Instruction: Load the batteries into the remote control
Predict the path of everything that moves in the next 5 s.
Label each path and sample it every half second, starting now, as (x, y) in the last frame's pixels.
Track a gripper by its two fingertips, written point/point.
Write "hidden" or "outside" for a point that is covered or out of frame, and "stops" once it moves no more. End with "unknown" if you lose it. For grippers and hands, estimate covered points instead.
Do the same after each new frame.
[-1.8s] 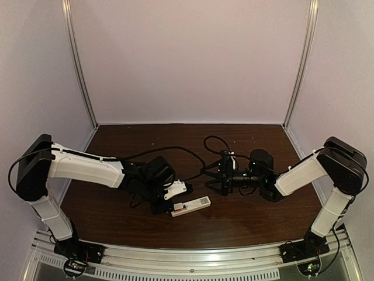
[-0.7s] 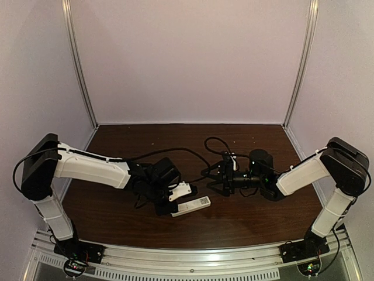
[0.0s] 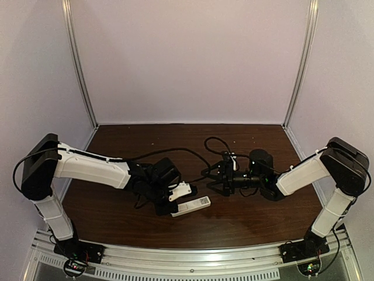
robot's left gripper: (175, 207)/(176, 211) (174, 206)/(175, 211) (173, 205)/(176, 212) (171, 194)/(174, 202) (161, 200)/(164, 203) (160, 199)/(163, 202) (162, 202)/(165, 204) (165, 205)/(167, 207) (166, 207)/(169, 209) (163, 205)/(167, 208) (161, 208)/(164, 211)
robot's right gripper: (202, 173)/(207, 186) (202, 173)/(207, 186) (202, 173)/(207, 186) (198, 175)/(204, 186) (187, 191)/(191, 195) (180, 199)/(182, 201) (179, 202)/(181, 204) (179, 203)/(180, 205) (179, 204)/(181, 205) (178, 204)/(180, 205) (177, 207)/(178, 207)

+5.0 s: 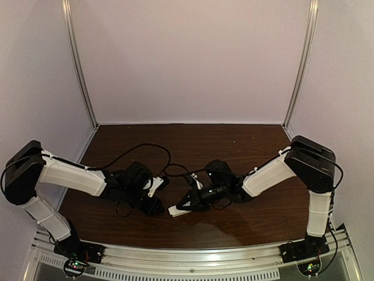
robot's left gripper: (161, 208)/(164, 211) (163, 209)/(166, 212) (161, 205)/(165, 208) (164, 201)/(168, 203) (166, 202)/(170, 204) (168, 203)/(171, 206) (167, 203)/(171, 206) (163, 203)/(167, 206) (164, 212)/(167, 215) (166, 212)/(170, 214) (167, 212)/(170, 216)

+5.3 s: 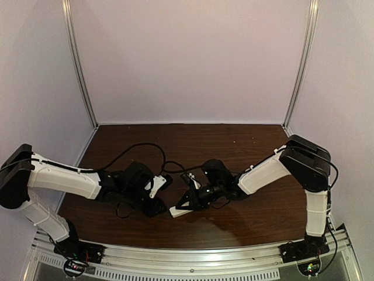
robot's left gripper: (163, 207)/(167, 210) (166, 209)/(168, 211) (173, 206)/(176, 209) (165, 199)/(169, 205) (160, 211)/(163, 214) (167, 212)/(169, 214) (165, 210)/(170, 216) (160, 185)/(175, 202) (188, 188)/(197, 204) (194, 199)/(198, 208) (196, 198)/(199, 205)
robot's right gripper: (177, 207)/(178, 207) (178, 206)/(179, 207) (178, 206)/(179, 206) (178, 206)/(179, 206) (179, 206)/(179, 206) (179, 206)/(180, 206) (181, 203)/(182, 203) (180, 167)/(189, 172) (233, 129)/(243, 137) (245, 136)/(255, 141) (247, 148)/(255, 151)

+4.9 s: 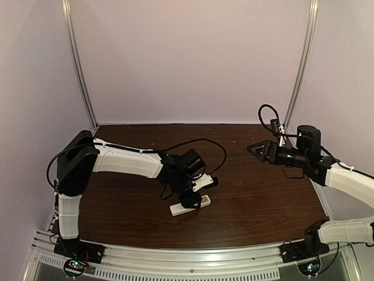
white remote control: (190, 205) (200, 171) (202, 165) (201, 166) (208, 175) (218, 189) (222, 199) (223, 203) stops
white battery cover: (179, 208) (189, 180) (192, 177) hidden hidden hidden hidden hidden hidden hidden hidden
robot's left gripper: (195, 200)/(199, 207) (203, 156)/(206, 163) (207, 158)/(206, 164) (207, 158)/(205, 164) (174, 139)/(180, 152) (157, 146)/(171, 156) (151, 149)/(167, 157) (150, 154)/(167, 162) (150, 158)/(167, 165) (146, 152)/(163, 157) (120, 131)/(137, 130)
robot's right gripper: (247, 148)/(256, 151) (230, 157)/(233, 153) (214, 153)/(214, 146) (208, 151)/(208, 147) (202, 152)/(206, 148) (210, 177)/(216, 173) (211, 188)/(217, 184) (209, 197)/(215, 193) (207, 199)/(214, 194) (199, 194)/(212, 186) (228, 138)/(246, 138)

